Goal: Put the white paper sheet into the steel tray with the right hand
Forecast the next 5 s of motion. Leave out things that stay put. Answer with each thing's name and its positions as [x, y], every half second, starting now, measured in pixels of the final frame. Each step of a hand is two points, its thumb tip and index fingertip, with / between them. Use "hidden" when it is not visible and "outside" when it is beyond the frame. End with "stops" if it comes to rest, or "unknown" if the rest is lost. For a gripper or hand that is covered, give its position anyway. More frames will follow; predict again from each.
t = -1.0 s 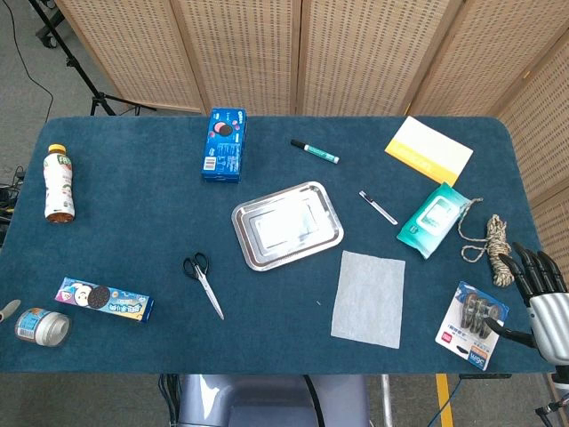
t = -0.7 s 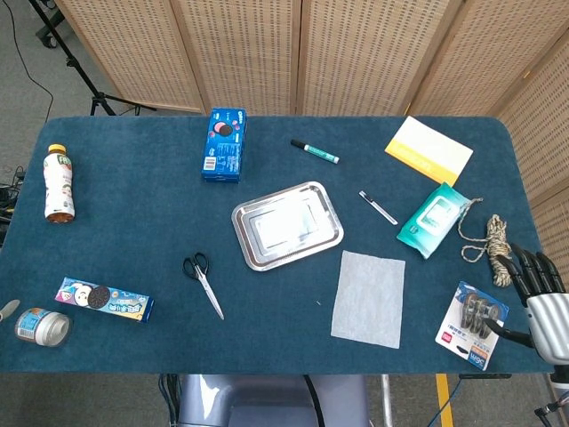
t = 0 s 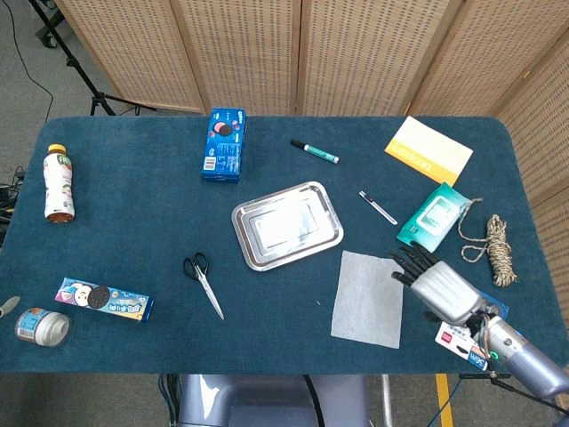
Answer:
white paper sheet: [368, 299] [368, 299] [368, 299] [368, 299] [370, 299] [367, 295] [343, 276] [312, 252] [299, 235] [293, 228] [287, 226]
right robot hand: [425, 315]/[392, 275] [376, 306]/[340, 275] [356, 301]/[323, 271] [349, 289]/[329, 269] [343, 278]/[334, 265] [342, 269]/[335, 259] [328, 256]/[321, 244] [307, 238]/[300, 223] [298, 220]/[295, 205] [292, 211]/[293, 197] [283, 213]/[284, 192]

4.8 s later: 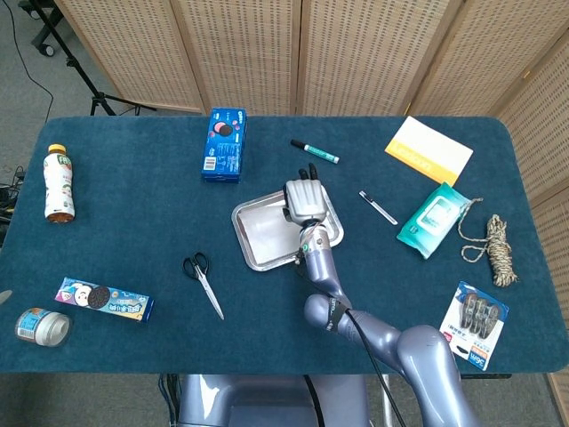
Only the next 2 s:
right robot hand: [285, 212]/[287, 197] [279, 215]/[279, 184] [274, 221]/[270, 176] [315, 236]/[306, 190] [407, 249]/[405, 197]
left robot hand: [11, 292]/[0, 279] [12, 292]/[0, 279] [15, 293]/[0, 280] [21, 297]/[0, 285] [21, 301]/[0, 288]

